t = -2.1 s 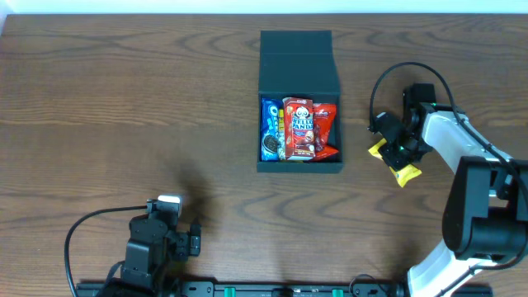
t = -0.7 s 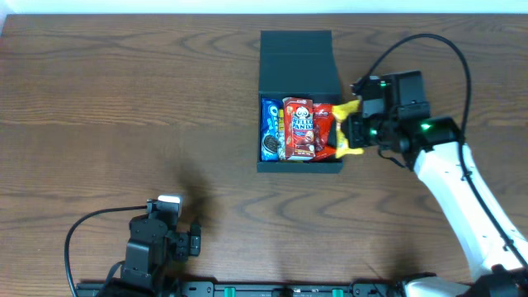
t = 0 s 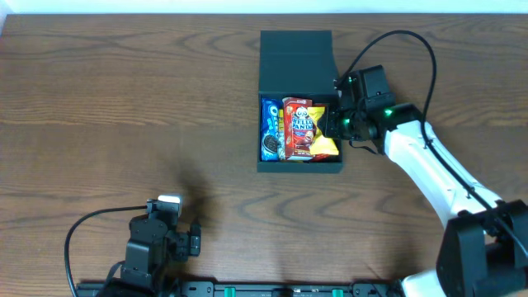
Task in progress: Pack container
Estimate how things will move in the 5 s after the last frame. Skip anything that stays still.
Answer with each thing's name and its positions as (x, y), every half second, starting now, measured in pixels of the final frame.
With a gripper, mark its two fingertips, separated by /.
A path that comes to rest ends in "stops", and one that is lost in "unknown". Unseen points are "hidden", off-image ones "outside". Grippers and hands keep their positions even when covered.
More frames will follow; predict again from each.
robot's left gripper: (155, 214)/(196, 219) (155, 214)/(196, 219) (155, 214)/(196, 219) (155, 214)/(196, 219) (157, 194)/(198, 197) (161, 166)/(206, 170) (215, 138)/(252, 141) (220, 88)/(258, 87) (217, 36)/(246, 20) (245, 60)/(262, 38) (247, 69)/(267, 47)
robot's right gripper: (320, 124)/(327, 125) (309, 124)/(344, 128) (330, 117)/(372, 116) (342, 130)/(387, 125) (353, 139)/(400, 134) (358, 139)/(405, 134) stops

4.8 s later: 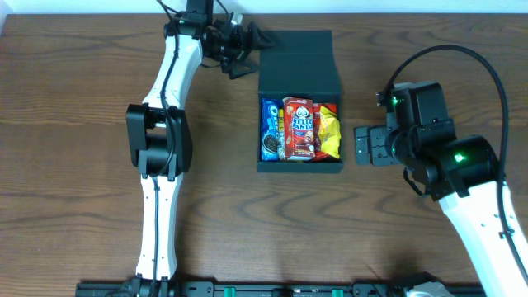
dark green box with hinged lid: (299, 103) (299, 103) (299, 103) (300, 103) (301, 103) (304, 103) (309, 103) (313, 103) (314, 101) (315, 101) (314, 105)
blue Oreo pack: (270, 130) (270, 130) (270, 130) (270, 129) (270, 128) (272, 127) (275, 125) (277, 123) stops
robot's left gripper: (255, 68)/(273, 46) (242, 68)/(263, 47) (244, 68)/(266, 47) (250, 69)/(272, 48) (263, 74)/(286, 54) (275, 64)/(296, 45) (286, 55)/(304, 40) (282, 72)/(301, 60) (283, 66)/(306, 63) (284, 55)/(307, 57) (276, 40)/(303, 46)

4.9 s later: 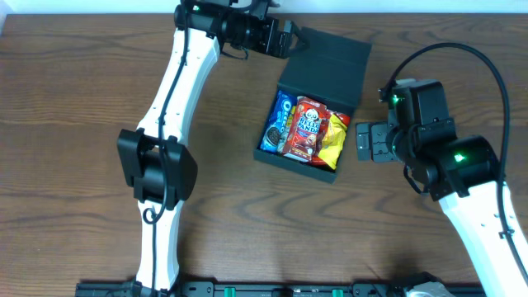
yellow snack packet: (332, 141) (332, 141) (332, 141) (332, 142) (334, 147) (335, 151) (335, 153) (335, 156) (335, 161) (335, 168) (336, 172)
dark green box with hinged lid: (314, 105) (314, 105) (314, 105) (315, 105) (320, 108) (329, 107) (336, 102) (339, 102) (339, 106) (339, 113) (334, 125)
blue Oreo pack: (278, 122) (278, 122) (278, 122) (279, 121) (282, 120) (286, 119) (289, 118) (291, 119) (291, 123) (292, 128) (295, 130)
red Hello Panda carton: (304, 130) (304, 130) (304, 130) (305, 130) (307, 131) (310, 132) (312, 133) (313, 134) (312, 139) (313, 145) (315, 148)
red snack bag: (329, 139) (329, 139) (329, 139) (330, 139) (331, 143) (331, 146) (332, 148) (332, 151) (332, 155) (332, 162) (334, 166)
robot's left gripper: (281, 39)/(307, 46) (260, 60)/(284, 53) (283, 64)/(305, 56) (289, 65)/(309, 55) (293, 69)/(314, 59) (315, 61)/(330, 55) (323, 54)/(332, 51) (327, 47)/(335, 44) (324, 67)/(338, 61) (323, 73)/(338, 76) (326, 69)/(342, 79)
robot's right gripper: (361, 133)/(409, 128) (361, 132)/(409, 126) (360, 129)/(408, 124) (360, 129)/(408, 124) (360, 129)/(408, 124) (361, 129)/(408, 124) (363, 128)/(411, 123) (361, 128)/(409, 124) (369, 127)/(417, 123) (370, 126)/(418, 122) (378, 122)/(430, 119)

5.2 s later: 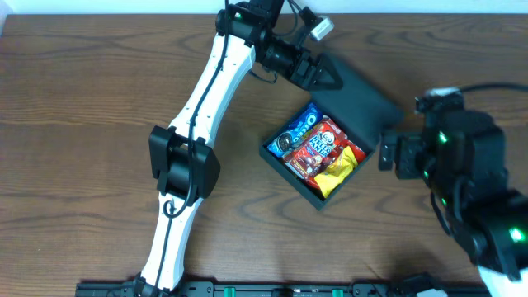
dark green box with hinged lid: (332, 130) (310, 157) stops
robot's left gripper: (324, 78)/(340, 88) (310, 80)/(330, 96) (234, 76)/(271, 94) (195, 50)/(238, 66) (181, 54)/(232, 74) (142, 122)/(195, 141) (165, 168)/(209, 176) (189, 186)/(228, 190) (221, 193)/(258, 204) (221, 198)/(259, 208) (227, 187)/(262, 201)
robot's right gripper: (383, 131)/(437, 128) (378, 144)/(431, 140) (338, 145)/(385, 134) (307, 147)/(349, 132) (307, 145)/(349, 128) (308, 145)/(350, 128) (300, 142)/(338, 126) (301, 154)/(338, 137) (301, 168)/(336, 151) (304, 173)/(340, 156) (304, 173)/(340, 156)

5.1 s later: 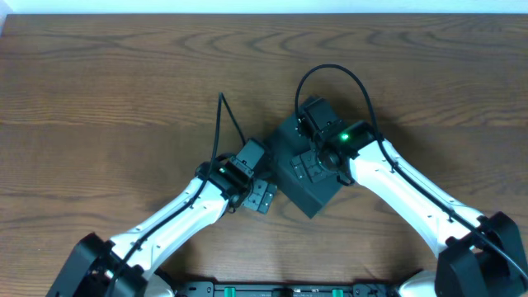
dark green box with hinged lid: (314, 155) (316, 153) (318, 152) (318, 152) (318, 152) (318, 152) (318, 152) (318, 152) (318, 151) (321, 147) (323, 141)
robot's left gripper: (230, 181)/(264, 196) (238, 171)/(270, 187) (246, 159)/(278, 175) (245, 158)/(277, 175) (227, 129)/(265, 143) (231, 95)/(267, 105) (241, 99)/(275, 110) (247, 102)/(280, 114) stops
robot's right gripper: (304, 172)/(340, 156) (303, 172)/(340, 156) (304, 172)/(340, 155) (303, 169)/(339, 152) (318, 172)/(361, 158) (292, 219)/(335, 205) (280, 232)/(321, 221) (273, 227)/(313, 220) (276, 228)/(313, 216) (290, 230)/(327, 216) (308, 208)/(347, 203)

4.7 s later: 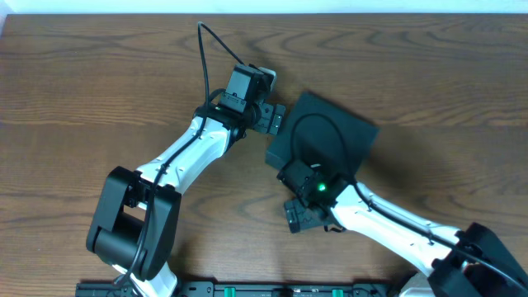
dark green box with hinged lid: (322, 145) (324, 139) (326, 136) (327, 134) stops
robot's left gripper: (247, 102)/(280, 114) (246, 105)/(279, 117) (246, 105)/(279, 117) (246, 105)/(279, 117) (234, 89)/(271, 104) (183, 135)/(228, 157) (171, 181)/(215, 198) (167, 200)/(210, 215) (165, 208)/(208, 223) stops
robot's right gripper: (297, 220)/(335, 211) (316, 200)/(355, 198) (331, 184)/(371, 187) (346, 177)/(385, 184) (354, 171)/(399, 176) (376, 195)/(425, 192) (370, 207)/(418, 199) (362, 214)/(407, 204) (383, 209)/(430, 207) (387, 215)/(433, 215) (375, 223)/(418, 222)

